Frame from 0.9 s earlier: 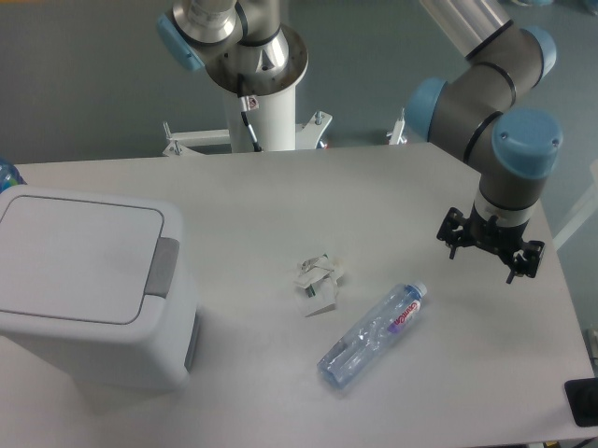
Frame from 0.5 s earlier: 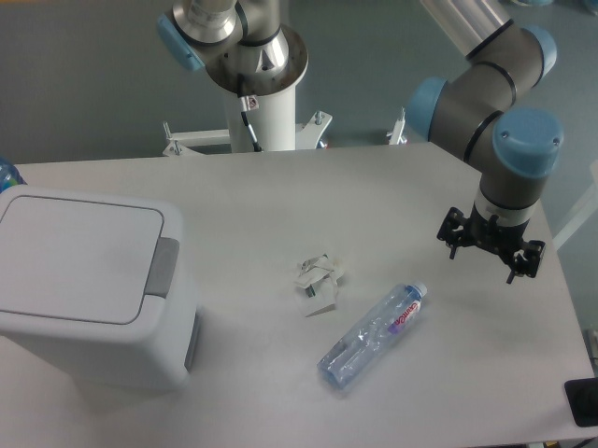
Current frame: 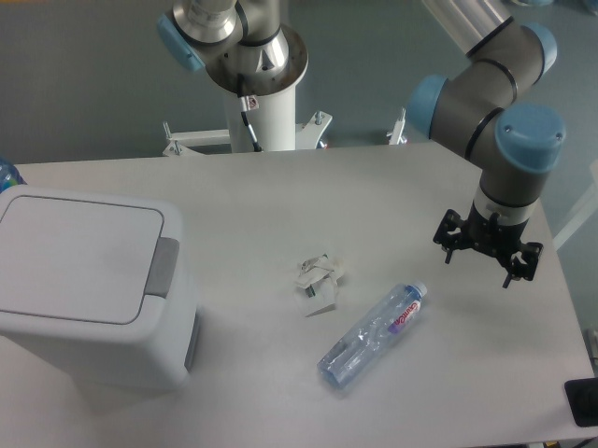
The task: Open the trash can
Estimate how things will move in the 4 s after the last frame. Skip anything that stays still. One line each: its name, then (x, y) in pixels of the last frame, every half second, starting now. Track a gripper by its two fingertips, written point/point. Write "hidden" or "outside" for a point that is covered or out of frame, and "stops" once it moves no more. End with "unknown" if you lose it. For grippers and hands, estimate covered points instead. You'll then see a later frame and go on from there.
white trash can lid: (77, 259) (77, 259) (77, 259) (77, 259) (77, 259) (76, 257) (68, 250) (41, 241) (15, 232)
gripper: (505, 282)/(452, 260) (498, 290)/(439, 273) (426, 304)/(361, 287) (337, 287)/(268, 269) (294, 285)/(225, 269) (245, 290)/(177, 270) (243, 293)/(176, 275) (244, 300)/(175, 283) (324, 309)/(253, 297)

